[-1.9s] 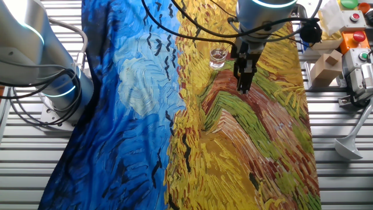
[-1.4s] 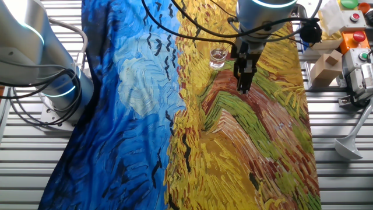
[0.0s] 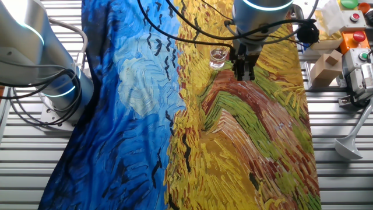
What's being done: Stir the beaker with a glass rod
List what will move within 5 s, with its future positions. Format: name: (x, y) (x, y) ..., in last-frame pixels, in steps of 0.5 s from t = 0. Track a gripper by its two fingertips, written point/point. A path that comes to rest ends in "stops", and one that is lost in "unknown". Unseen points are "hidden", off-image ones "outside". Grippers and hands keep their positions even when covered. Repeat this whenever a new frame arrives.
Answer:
gripper: (238, 75)/(238, 76) (238, 75)/(238, 75) (238, 75)/(238, 75) (238, 75)/(238, 75) (239, 75)/(239, 75) (252, 70)/(252, 70) (261, 62)/(261, 62) (262, 62)/(262, 62) (261, 63)/(261, 63) (262, 62)/(262, 62) (266, 55)/(266, 55)

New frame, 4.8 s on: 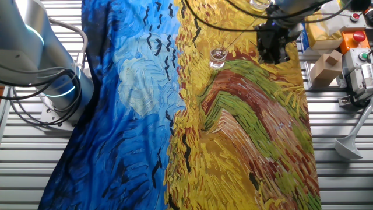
gripper: (261, 60)/(261, 60) (271, 46)/(271, 46) (272, 43)/(272, 43) (272, 43)/(272, 43) (272, 43)/(272, 43) (272, 42)/(272, 42) (261, 35)/(261, 35) (249, 33)/(249, 33) (250, 32)/(250, 32) (251, 26)/(251, 26) (255, 11)/(255, 11)

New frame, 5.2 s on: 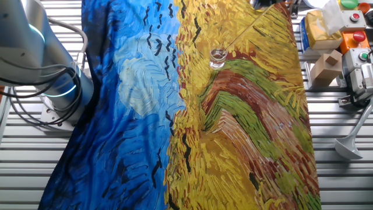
gripper: (256, 7)/(256, 7) (255, 2)/(255, 2) (255, 2)/(255, 2) (255, 2)/(255, 2) (255, 2)/(255, 2) (254, 2)/(254, 2) (255, 1)/(255, 1) outside outside/(253, 1) outside/(254, 2) outside/(255, 5)

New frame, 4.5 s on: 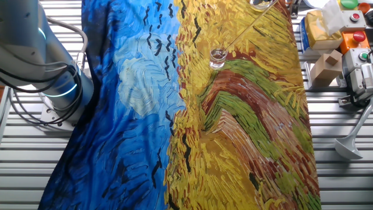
gripper: outside/(254, 2) outside/(255, 5) outside/(260, 8) outside/(263, 8) outside/(266, 6) outside/(268, 5) outside/(268, 5) outside/(268, 5) outside/(267, 3) outside/(270, 2) outside/(270, 2)

